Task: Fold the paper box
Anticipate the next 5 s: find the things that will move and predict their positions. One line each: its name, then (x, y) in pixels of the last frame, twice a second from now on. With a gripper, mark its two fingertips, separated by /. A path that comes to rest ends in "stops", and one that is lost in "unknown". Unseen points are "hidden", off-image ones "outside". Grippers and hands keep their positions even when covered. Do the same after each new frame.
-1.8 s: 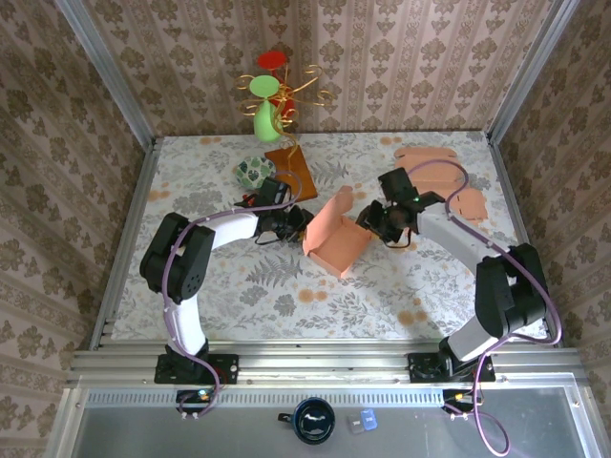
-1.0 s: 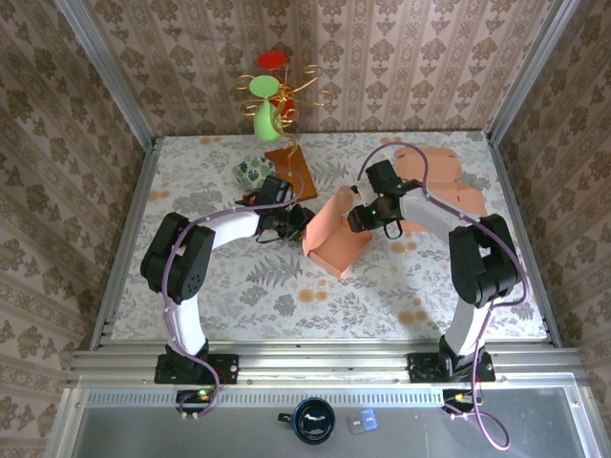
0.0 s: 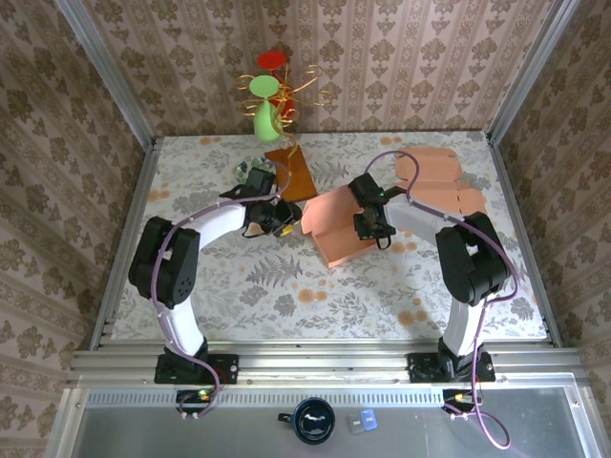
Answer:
salmon pink paper box: (339, 226) (337, 227) (337, 227) (338, 227) (338, 227) (338, 227) (336, 223) (332, 219) (330, 215) (330, 215) (327, 219)
robot's left gripper: (293, 227)/(302, 220) (283, 223)/(294, 218) (283, 206)/(296, 207) (295, 212)/(309, 217) (297, 217)/(308, 222) (300, 215)/(307, 218) (304, 213)/(305, 213) (302, 201)/(303, 201) (307, 199)/(307, 199) (307, 199)/(307, 200) (305, 208)/(306, 208)
robot's right gripper: (368, 232)/(374, 232) (359, 239)/(373, 242) (377, 209)/(396, 211) (366, 211)/(386, 206) (362, 207)/(377, 203) (363, 205)/(371, 203) (362, 206)/(364, 205) (358, 197)/(359, 197) (358, 204)/(359, 204) (356, 205)/(357, 205) (354, 215)/(355, 215)

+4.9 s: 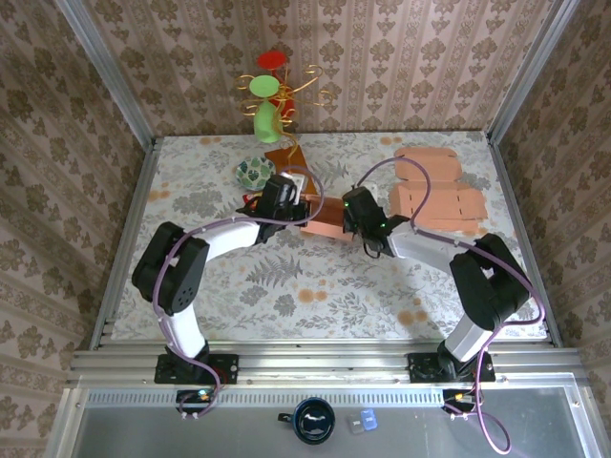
salmon pink paper box: (327, 219) (327, 219) (329, 221) (330, 225) (329, 225) (329, 227) (329, 232) (327, 236) stops
robot's left gripper: (306, 206)/(307, 206) (304, 209)/(304, 210) (304, 211)/(304, 212) (304, 215)/(305, 215) (304, 216)/(305, 216) (305, 216)/(305, 216) (301, 226)/(305, 227) (294, 237)/(312, 241) (286, 239)/(304, 234) (271, 214)/(290, 205) (292, 224)/(310, 221)
robot's right gripper: (356, 212)/(357, 212) (335, 212)/(360, 212) (364, 194)/(388, 212) (387, 191)/(395, 209) (349, 201)/(359, 219) (350, 208)/(358, 222) (349, 219)/(356, 230) (348, 230)/(355, 239) (350, 231)/(358, 240) (351, 231)/(364, 244) (350, 232)/(364, 245)

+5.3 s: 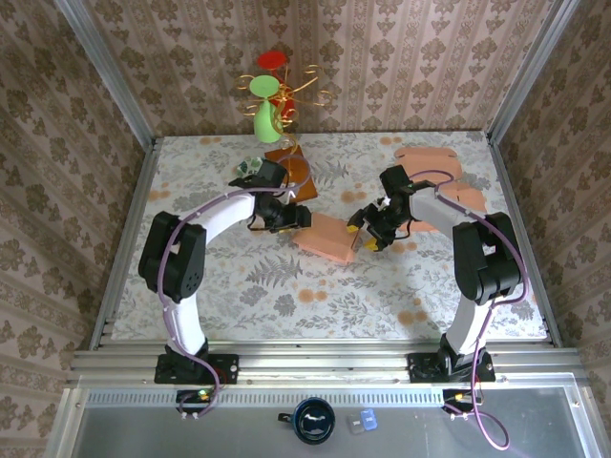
salmon pink paper box: (326, 239) (325, 241) (324, 243) (324, 244) (324, 243) (325, 240) (325, 238) (323, 235) (325, 230) (330, 225) (330, 237)
robot's left gripper: (292, 228)/(309, 226) (292, 239)/(307, 237) (295, 239)/(306, 238) (296, 241)/(305, 239) (297, 241)/(304, 240) (298, 240)/(302, 240) (295, 240)/(298, 239) (295, 239)/(297, 238) (287, 235)/(296, 233) (291, 225)/(303, 236) (295, 237)/(305, 261)
robot's right gripper: (350, 231)/(364, 245) (350, 234)/(364, 247) (348, 241)/(358, 250) (348, 242)/(355, 247) (347, 241)/(358, 249) (346, 237)/(362, 249) (339, 228)/(353, 240) (331, 226)/(341, 236) (330, 221)/(337, 231) (341, 217)/(346, 229) (346, 225)/(349, 239)

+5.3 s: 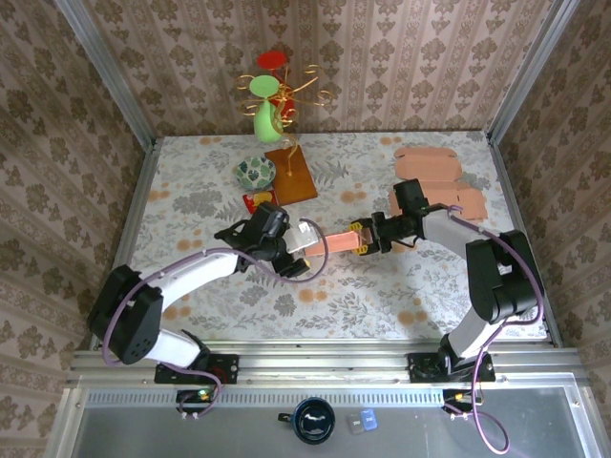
salmon pink paper box: (330, 243) (332, 247) (340, 245) (334, 247) (327, 248) (324, 249) stops
robot's left gripper: (297, 239)/(306, 263) (308, 238)/(316, 262) (315, 245)/(320, 259) (311, 249)/(316, 262) (308, 248)/(314, 261) (307, 248)/(314, 262) (307, 248)/(315, 263) (306, 248)/(313, 262) (304, 249)/(309, 263) stops
robot's right gripper: (348, 234)/(352, 248) (345, 240)/(349, 254) (347, 236)/(351, 255) (367, 221)/(373, 245) (354, 231)/(363, 246) (343, 237)/(353, 251) (343, 240)/(350, 249) (344, 240)/(356, 251) (367, 230)/(382, 228) (350, 240)/(363, 234) (346, 233)/(352, 230)

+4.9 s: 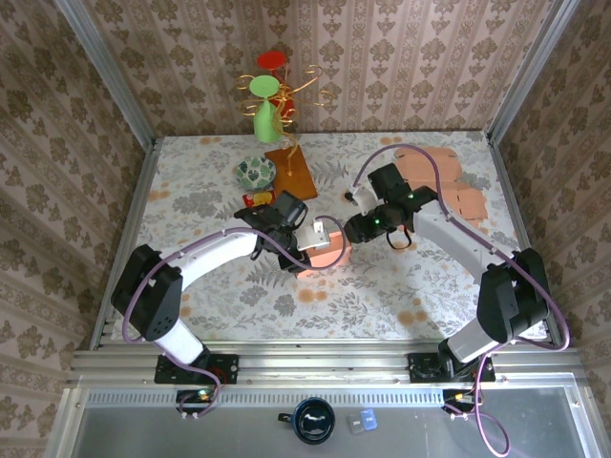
salmon pink paper box: (322, 253) (322, 253) (322, 252) (320, 250) (319, 249) (317, 249) (316, 248) stops
robot's left gripper: (303, 249)/(307, 264) (302, 249)/(307, 263) (303, 248)/(307, 262) (302, 246)/(307, 260) (298, 240)/(307, 256) (296, 241)/(305, 256) (280, 228)/(297, 242) (272, 239)/(286, 246) (277, 242)/(283, 244) (282, 239)/(282, 240) (282, 239)/(283, 239)
robot's right gripper: (346, 234)/(354, 231) (350, 235)/(352, 234) (351, 233)/(351, 233) (351, 234)/(351, 234) (348, 236)/(348, 235) (345, 233)/(346, 232) stops

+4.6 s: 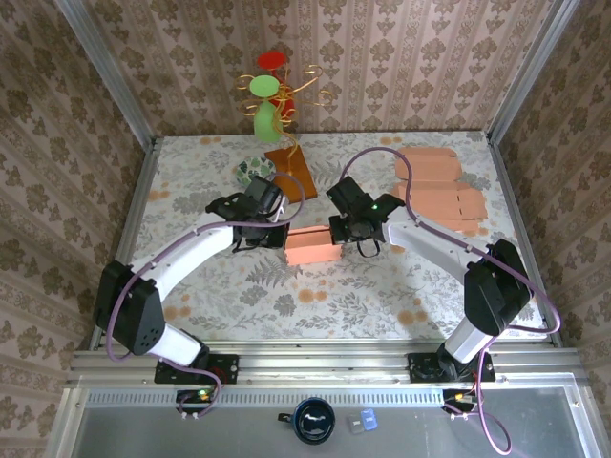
robot's right gripper: (341, 232)/(342, 231) (341, 232)/(341, 232) (340, 232)/(341, 232) (340, 232)/(341, 232) (339, 232)/(340, 232) (337, 224)/(360, 232) (334, 211)/(340, 237) (330, 221)/(335, 241) (331, 229)/(335, 242) (332, 232)/(336, 243) (333, 236)/(336, 246)

